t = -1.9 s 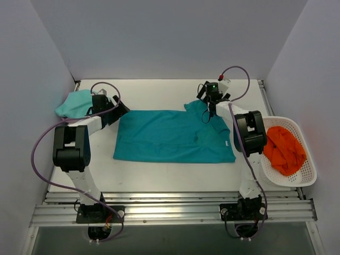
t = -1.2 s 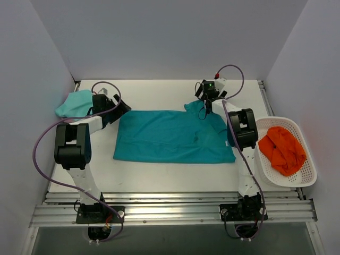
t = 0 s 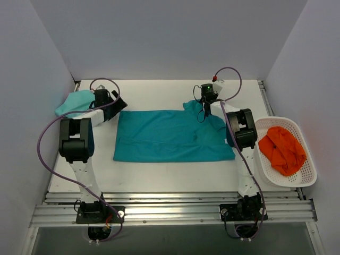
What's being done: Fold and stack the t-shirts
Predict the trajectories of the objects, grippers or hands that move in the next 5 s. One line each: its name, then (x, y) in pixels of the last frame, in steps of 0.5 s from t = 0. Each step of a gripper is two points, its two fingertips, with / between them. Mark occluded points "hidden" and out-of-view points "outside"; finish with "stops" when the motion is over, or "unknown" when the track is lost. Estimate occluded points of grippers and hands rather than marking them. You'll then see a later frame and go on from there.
dark teal t-shirt: (175, 135) (175, 135) (175, 135) (175, 135) (175, 134) (175, 133) (174, 138) (175, 143) stops
robot's left gripper: (116, 113)/(127, 104) (121, 111)/(132, 103) (125, 111)/(128, 109) (126, 111)/(126, 111) (124, 111)/(125, 111) (121, 109)/(121, 108) (119, 122)/(120, 122) (114, 142)/(128, 133) (111, 134)/(125, 125) stops
robot's right gripper: (206, 99)/(206, 99) (207, 100)/(207, 100) (208, 100)/(208, 100) (208, 100)/(208, 100) (209, 93)/(209, 93) (213, 97)/(213, 97) (214, 106)/(214, 106) (212, 129)/(226, 140) (200, 110)/(212, 120) (195, 121)/(195, 121) (197, 125)/(197, 125)

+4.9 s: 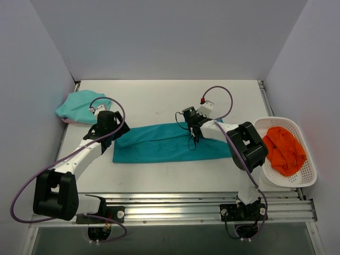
dark teal t-shirt: (175, 143) (174, 144) (168, 152) (167, 154) (166, 154) (165, 153) (153, 139) (161, 113) (167, 107) stops
robot's right gripper: (196, 123)/(196, 123) (193, 134)/(193, 134) (181, 161)/(181, 161) (187, 147)/(205, 155) (203, 150)/(219, 160) (204, 153)/(211, 158) (192, 134)/(192, 134) (190, 72)/(201, 82) (201, 77)/(213, 89) (151, 129)/(165, 137) (134, 136)/(147, 143)

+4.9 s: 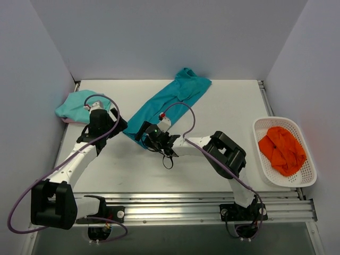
dark teal t-shirt: (167, 107) (167, 106) (165, 106) (167, 113) (177, 127) (178, 128) (178, 128) (178, 128) (179, 129) (179, 130) (180, 125)
robot's left gripper: (112, 131)/(126, 122) (111, 131)/(124, 122) (108, 131)/(121, 122) (109, 130)/(122, 121) (127, 136)/(141, 129) (131, 164)/(147, 159) (147, 164)/(160, 160) (152, 162)/(165, 158) (155, 168)/(157, 167) (156, 171)/(156, 171) (161, 156)/(161, 156)
robot's right gripper: (135, 135)/(149, 143) (133, 137)/(143, 143) (133, 143)/(133, 143) (154, 155)/(154, 155) (192, 167)/(204, 178) (192, 170)/(206, 181) (191, 172)/(194, 175) (187, 169)/(189, 171) (188, 170)/(188, 170) (194, 172)/(194, 172) (197, 158)/(197, 158)

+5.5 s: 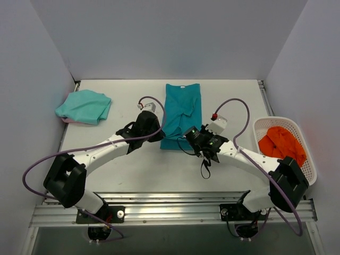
dark teal t-shirt: (182, 116) (181, 115) (181, 114) (181, 114) (181, 114) (180, 113) (180, 112) (180, 112) (179, 113) (174, 122) (169, 127)
robot's left gripper: (164, 134)/(164, 134) (164, 120)/(165, 120) (149, 109)/(162, 104) (138, 134)/(152, 128) (150, 143)/(161, 136) (155, 140)/(165, 132) (157, 141)/(167, 133) (156, 139)/(165, 131) (158, 138)/(158, 138) (158, 147)/(158, 147) (151, 147)/(151, 147)
robot's right gripper: (202, 137)/(202, 137) (199, 125)/(199, 125) (200, 106)/(213, 116) (202, 132)/(216, 143) (190, 140)/(202, 149) (187, 137)/(194, 142) (189, 139)/(192, 141) (191, 140)/(193, 141) (193, 142)/(193, 142) (193, 148)/(193, 148) (193, 143)/(193, 143)

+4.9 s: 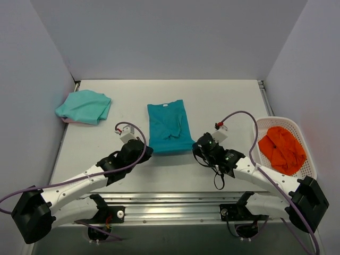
dark teal t-shirt: (169, 127) (166, 121) (164, 118) (164, 118) (164, 118) (159, 105) (144, 91) (122, 91) (100, 98) (89, 107) (88, 109)
robot's left gripper: (151, 148)/(151, 148) (148, 130)/(148, 130) (133, 91)/(146, 84) (131, 114)/(143, 103) (161, 145)/(167, 131) (159, 121)/(159, 117) (138, 90)/(138, 90) (108, 84)/(108, 83) (85, 93)/(85, 93) (61, 115)/(72, 102) (66, 122)/(78, 108)
robot's right gripper: (193, 145)/(193, 145) (189, 125)/(189, 125) (190, 96)/(202, 105) (198, 88)/(212, 99) (211, 103)/(225, 115) (219, 105)/(232, 118) (218, 108)/(231, 121) (218, 108)/(231, 120) (212, 109)/(225, 121) (208, 110)/(222, 121) (204, 113)/(219, 123)

